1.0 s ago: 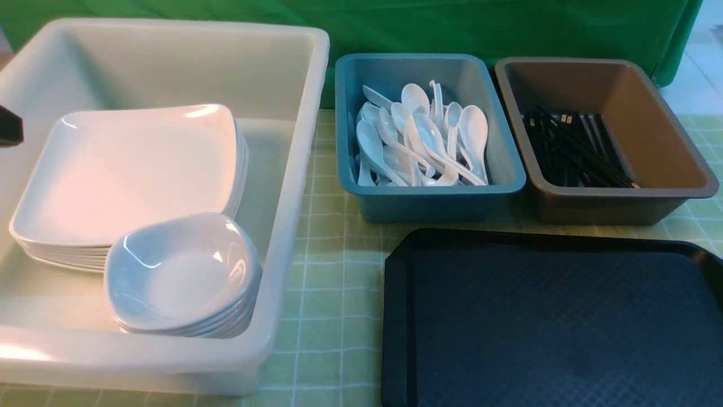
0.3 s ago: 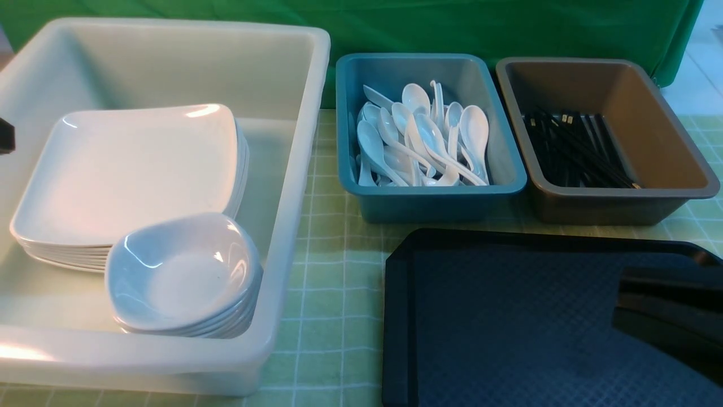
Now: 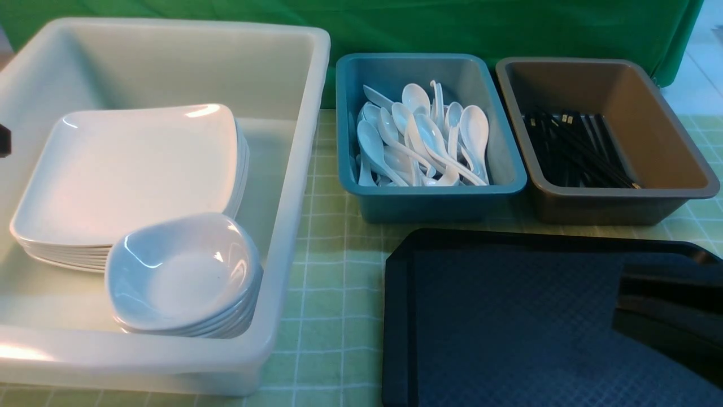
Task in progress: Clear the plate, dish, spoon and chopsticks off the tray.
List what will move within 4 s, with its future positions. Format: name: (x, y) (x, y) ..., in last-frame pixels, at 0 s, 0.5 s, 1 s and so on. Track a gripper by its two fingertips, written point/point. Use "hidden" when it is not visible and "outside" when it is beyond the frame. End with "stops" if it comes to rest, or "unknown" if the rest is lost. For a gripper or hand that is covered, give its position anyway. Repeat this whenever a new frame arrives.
robot's left gripper: outside/(2, 140) outside/(2, 140) outside/(2, 140) outside/(2, 140) (18, 139)/(23, 137) (72, 236)/(72, 236) outside outside (24, 373)/(24, 373)
robot's right gripper: (620, 307)/(624, 292) (604, 314)/(611, 297) outside outside outside stops

